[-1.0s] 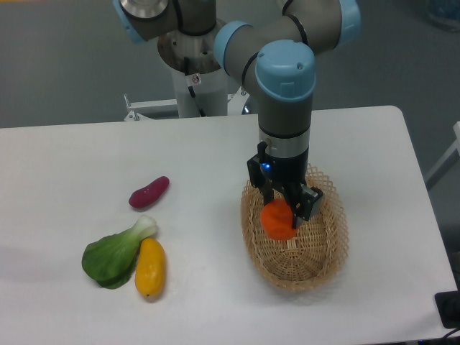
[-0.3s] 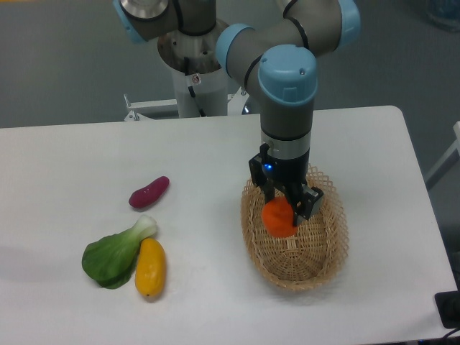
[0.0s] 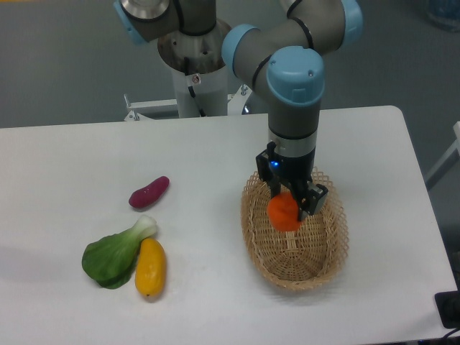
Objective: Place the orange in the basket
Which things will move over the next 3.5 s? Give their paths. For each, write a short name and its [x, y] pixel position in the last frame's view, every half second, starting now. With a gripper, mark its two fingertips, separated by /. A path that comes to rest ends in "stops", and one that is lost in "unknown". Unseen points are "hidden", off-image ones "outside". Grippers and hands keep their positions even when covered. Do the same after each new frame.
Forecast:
orange: [285, 212] [305, 209] [296, 215] [290, 214] [286, 214] stops
gripper: [296, 216]/[278, 203] [318, 213]/[302, 200] [308, 215]/[290, 207] [299, 215]/[278, 205] [308, 217]/[273, 200] [327, 226]/[288, 209] [342, 219]/[303, 198] [351, 210]/[311, 186]

